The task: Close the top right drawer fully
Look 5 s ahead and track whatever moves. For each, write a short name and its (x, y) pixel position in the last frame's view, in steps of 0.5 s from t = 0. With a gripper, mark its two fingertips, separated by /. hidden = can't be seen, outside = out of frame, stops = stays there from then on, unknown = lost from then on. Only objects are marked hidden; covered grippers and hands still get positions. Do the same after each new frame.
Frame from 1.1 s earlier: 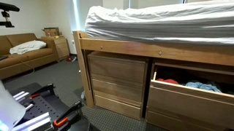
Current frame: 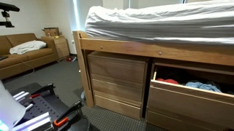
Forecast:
gripper: outside (96, 29)/(81, 31) (97, 35)/(82, 35) (110, 62)/(102, 60) (111, 69)/(105, 66) (134, 83)/(129, 74) (137, 85)/(132, 75) (163, 74)/(158, 63) (162, 109)/(161, 92) (154, 113)/(155, 99) (153, 123)/(156, 110)

